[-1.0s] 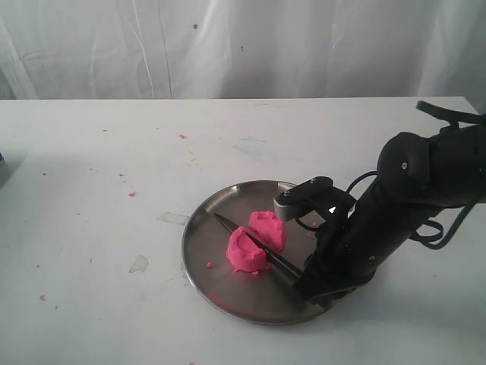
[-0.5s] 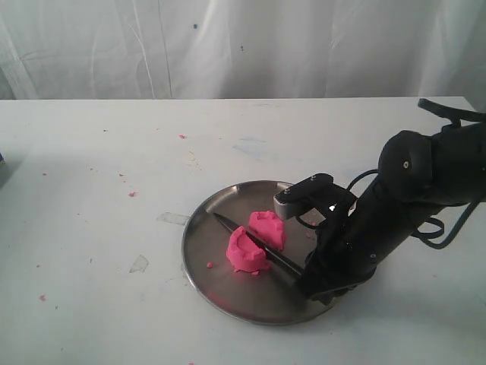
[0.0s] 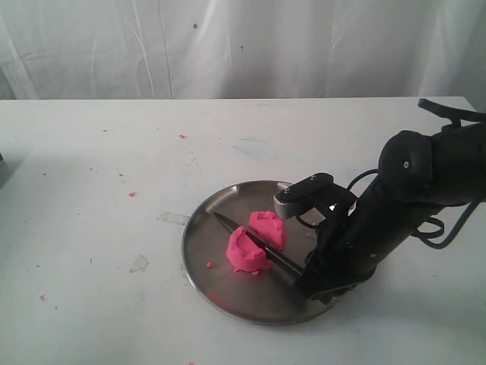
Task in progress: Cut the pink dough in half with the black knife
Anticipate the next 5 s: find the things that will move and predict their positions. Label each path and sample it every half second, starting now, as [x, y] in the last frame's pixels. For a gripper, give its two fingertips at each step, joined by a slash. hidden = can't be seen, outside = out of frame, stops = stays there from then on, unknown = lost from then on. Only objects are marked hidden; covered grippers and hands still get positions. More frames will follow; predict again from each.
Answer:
black knife: [275, 255] [275, 237] [281, 230] [284, 226] [286, 208] [295, 193] [310, 208] [309, 212] [307, 217] [303, 223] [304, 224]
smaller pink dough half: [267, 229] [267, 229] [272, 225] [276, 223] stops
black robot gripper: [295, 285]/[306, 275] [295, 275]/[306, 263] [298, 269]/[308, 257] [295, 264]/[307, 252] [290, 248]/[302, 236] [290, 230]/[301, 220] [300, 236]/[311, 228] [299, 242]/[311, 233] [299, 246]/[312, 236] [309, 238]/[323, 228] [358, 213]/[363, 205]

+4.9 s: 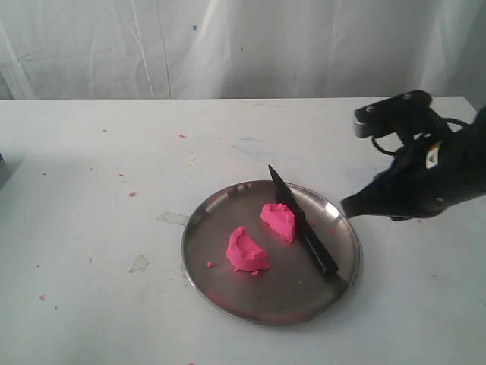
black robot gripper: [343, 210]/[350, 202] [411, 274]/[415, 232] [455, 339]/[460, 259] outside outside outside outside outside outside outside outside

